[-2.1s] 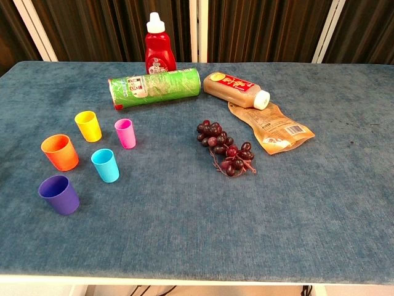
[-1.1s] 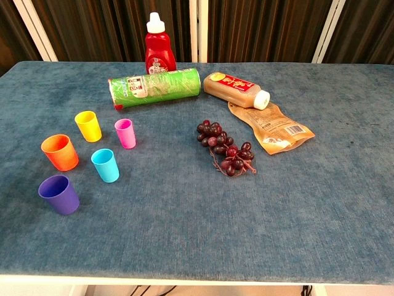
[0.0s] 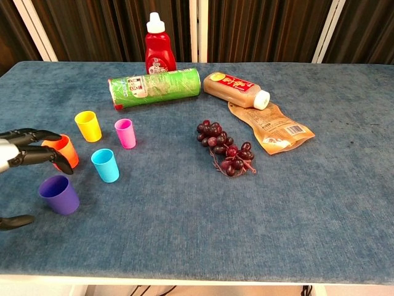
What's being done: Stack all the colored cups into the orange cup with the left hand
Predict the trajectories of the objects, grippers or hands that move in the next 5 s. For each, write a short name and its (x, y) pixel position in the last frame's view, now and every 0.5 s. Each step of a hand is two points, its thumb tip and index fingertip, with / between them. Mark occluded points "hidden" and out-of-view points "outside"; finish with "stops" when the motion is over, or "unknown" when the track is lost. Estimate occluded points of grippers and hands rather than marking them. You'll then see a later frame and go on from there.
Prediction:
purple cup: (59, 195) (58, 195) (59, 192) (22, 128) (39, 129) (51, 135) (48, 142) (58, 154) stops
yellow cup: (89, 126) (89, 126) (89, 126) (89, 126) (89, 126) (89, 126) (89, 126) (89, 126) (89, 126) (89, 126) (77, 123)
white and black robot hand: (33, 219)/(71, 173) (43, 209)/(70, 177) (48, 201)/(66, 175) (10, 135)/(23, 110) (30, 136)/(41, 113) (41, 142)/(54, 119) (37, 139)/(51, 113) (55, 109)/(68, 75) (82, 123)/(91, 101) (84, 128)/(86, 110) (73, 127)/(75, 108)

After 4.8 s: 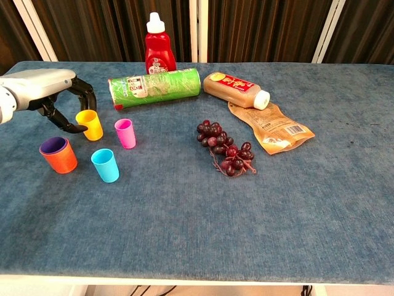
yellow cup: (90, 125) (59, 120) (39, 124) (41, 137) (52, 147) (56, 152) stops
light blue cup: (105, 165) (105, 165) (105, 165) (105, 165) (105, 165) (105, 165) (105, 165) (103, 165) (95, 137) (57, 132) (42, 130)
white and black robot hand: (86, 128)/(86, 110) (54, 124)/(59, 105) (33, 129)/(41, 109) (33, 140)/(40, 121) (49, 142)/(62, 114) (79, 162)/(97, 129) (95, 178)/(107, 147) (98, 175)/(102, 151) (91, 147)/(90, 122) (53, 140)/(51, 117) (38, 139)/(35, 116)

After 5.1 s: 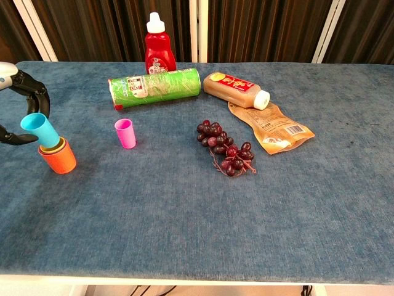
light blue cup: (40, 130) (51, 145) (55, 151) stops
pink cup: (126, 133) (126, 133) (126, 133) (126, 133) (126, 133) (125, 133) (106, 124) (57, 104) (38, 125) (38, 134) (47, 143)
white and black robot hand: (37, 138)/(34, 115) (44, 133)/(53, 104) (78, 133)/(89, 105) (107, 139)/(113, 115) (116, 142)/(120, 120) (121, 140)/(121, 120) (102, 129)/(99, 111) (52, 109)/(47, 88) (33, 130)/(27, 110) (34, 141)/(29, 121) outside

